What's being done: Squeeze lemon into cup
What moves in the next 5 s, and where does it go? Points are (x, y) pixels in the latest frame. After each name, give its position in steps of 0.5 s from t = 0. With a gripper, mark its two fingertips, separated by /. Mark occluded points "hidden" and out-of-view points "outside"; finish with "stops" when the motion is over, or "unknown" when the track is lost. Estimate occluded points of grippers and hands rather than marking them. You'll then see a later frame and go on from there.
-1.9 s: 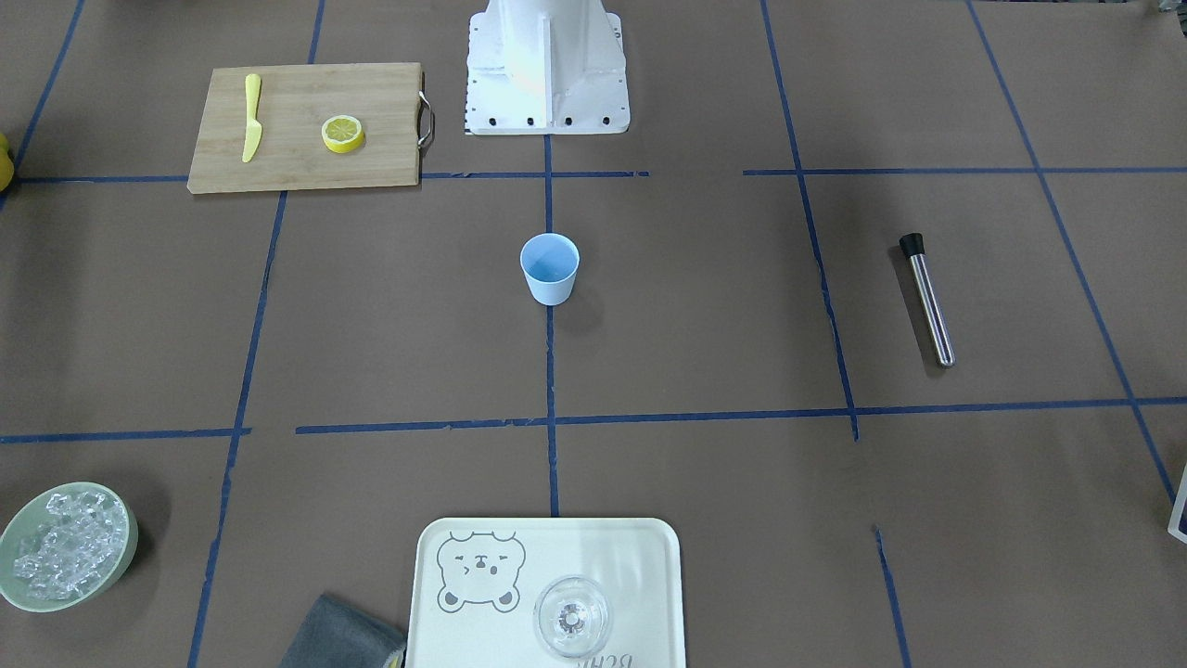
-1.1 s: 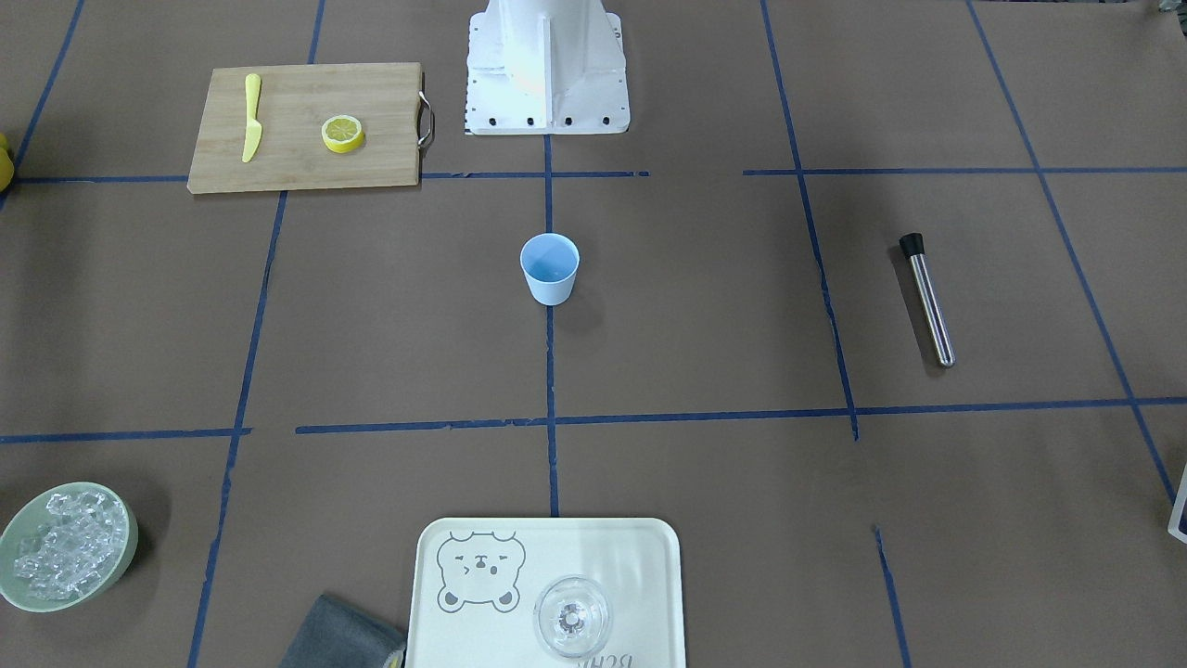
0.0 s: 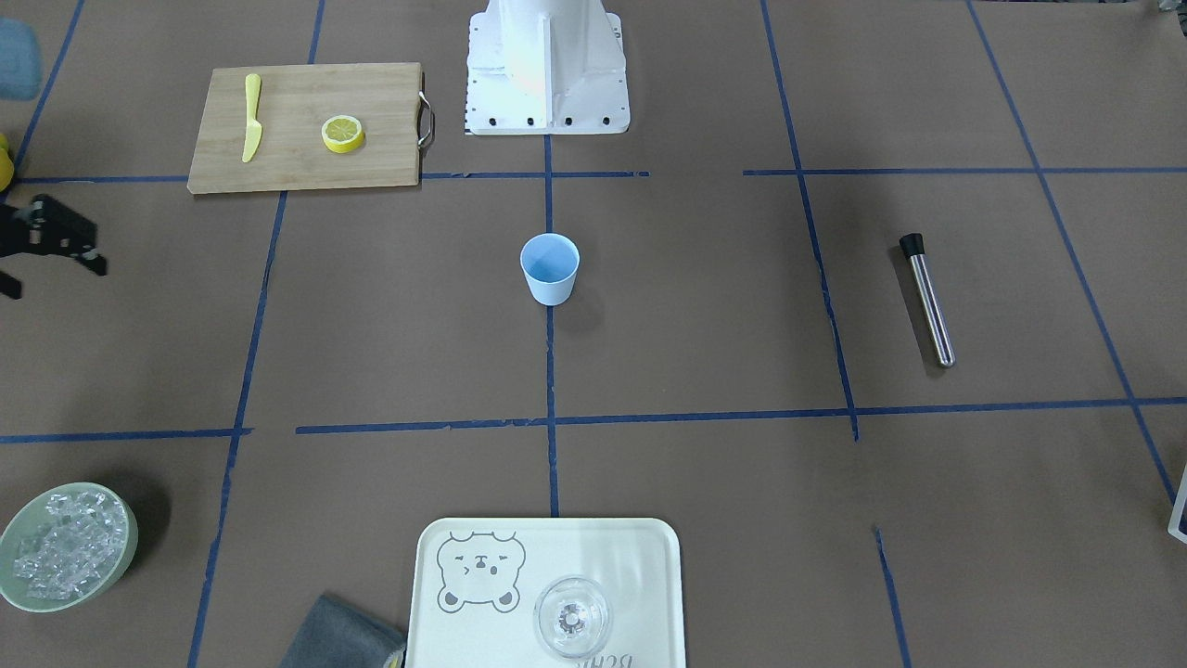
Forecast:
robot's right gripper: (128, 262)/(51, 283) (315, 193)/(248, 206) (353, 142)/(294, 158) (377, 119)/(319, 135) (376, 127)/(318, 139) (374, 135)/(318, 146) (361, 128)/(304, 138) (363, 126)/(307, 136) (362, 128)/(311, 136) (359, 130)/(321, 136) (355, 127)/(333, 132)

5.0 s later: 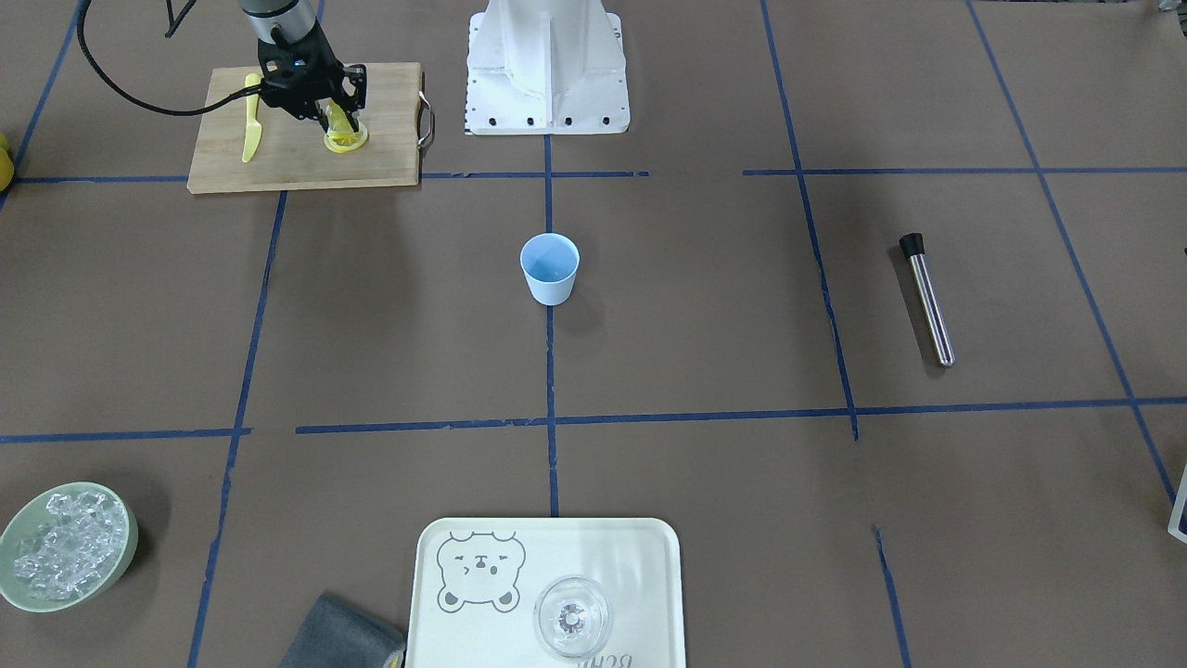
yellow lemon slice: (339, 122) (337, 118) (388, 140) (473, 176) (547, 211) (554, 233) (551, 260) (549, 276) stops
robot's left gripper: outside outside outside outside outside outside/(1185, 254) outside/(1184, 253) outside/(1183, 254) (1176, 289)/(1112, 269) (1034, 315)/(976, 311) (980, 332)/(922, 334)
robot's right gripper: (355, 128)/(333, 132) (353, 127)/(336, 130) (385, 139)/(367, 143) (497, 184)/(476, 186) (564, 226)/(538, 227) (574, 245)/(541, 245) (571, 252)/(535, 251) (576, 251)/(527, 250) (533, 246)/(464, 246) (426, 260)/(353, 264) (413, 264)/(339, 268)

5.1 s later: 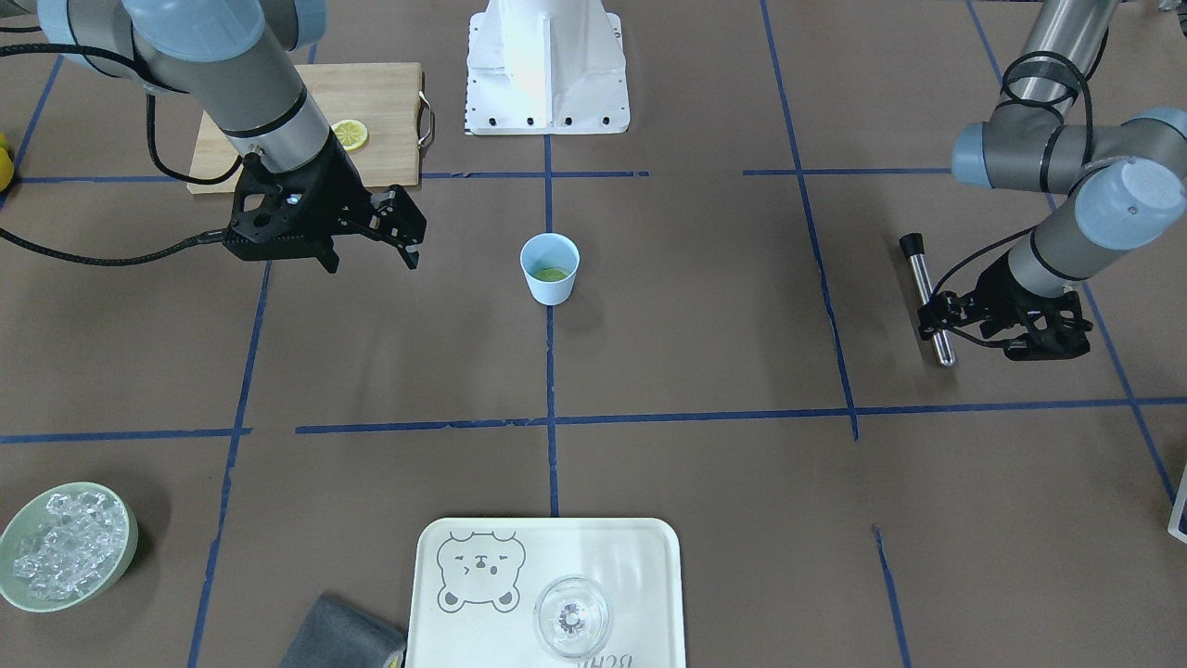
steel muddler with black tip: (927, 299) (927, 299) (927, 299) (926, 298) (875, 290) (760, 275) (645, 259) (596, 251) (581, 246) (566, 241) (558, 243)
robot's left gripper: (978, 334)/(921, 336) (969, 335)/(916, 336) (958, 335)/(917, 336) (942, 334)/(920, 334) (919, 330)/(900, 328) (792, 324)/(772, 316) (651, 287)/(631, 271) (565, 258)/(542, 242) (568, 245)/(544, 232) (573, 238)/(549, 228) (555, 245)/(532, 235)
robot's right gripper: (412, 264)/(339, 268) (412, 264)/(339, 268) (412, 264)/(339, 268) (412, 264)/(339, 268) (407, 263)/(333, 267) (352, 272)/(276, 277) (305, 283)/(227, 288) (266, 286)/(188, 292) stops

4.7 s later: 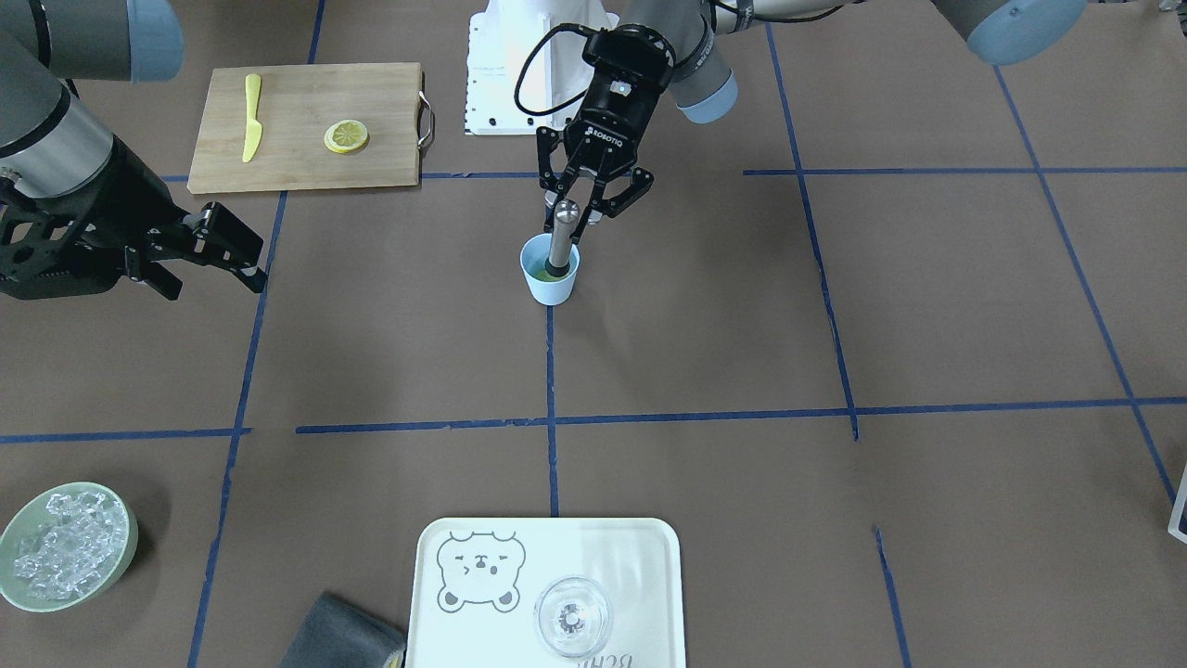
steel muddler with black tip: (560, 239) (556, 245) (553, 250) (550, 252) (549, 252) (555, 252) (566, 251) (577, 251) (719, 302) (843, 325) (915, 301)
robot's left gripper: (569, 243)/(546, 233) (550, 245)/(528, 236) (552, 258)/(531, 249) (552, 260)/(531, 252) (551, 260)/(531, 251) (537, 231)/(516, 222) (535, 190)/(510, 180) (608, 296)/(582, 284) (728, 372)/(704, 362) (853, 353)/(830, 349) (935, 334)/(914, 333)

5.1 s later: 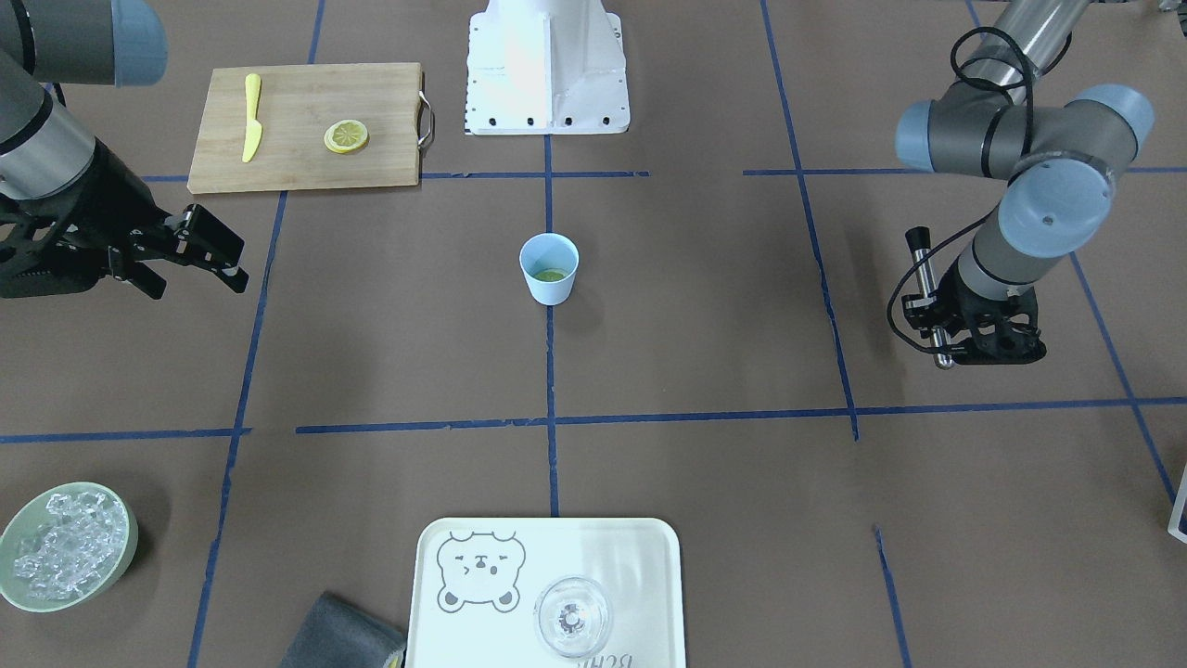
robot's left gripper: (942, 333)/(921, 333) (957, 335)/(938, 336) (961, 333)/(941, 335) (962, 333)/(942, 335) (962, 332)/(943, 334) (962, 334)/(942, 335) (959, 336)/(939, 338) (969, 335)/(931, 337) (989, 339)/(939, 341) (1101, 334)/(1026, 327) outside
robot's right gripper: (242, 286)/(166, 292) (244, 285)/(168, 291) (246, 285)/(170, 292) (247, 285)/(170, 292) (247, 284)/(171, 291) (247, 283)/(171, 290) (247, 282)/(170, 289) (247, 282)/(170, 289) (223, 290)/(144, 298) (97, 336)/(13, 346) outside

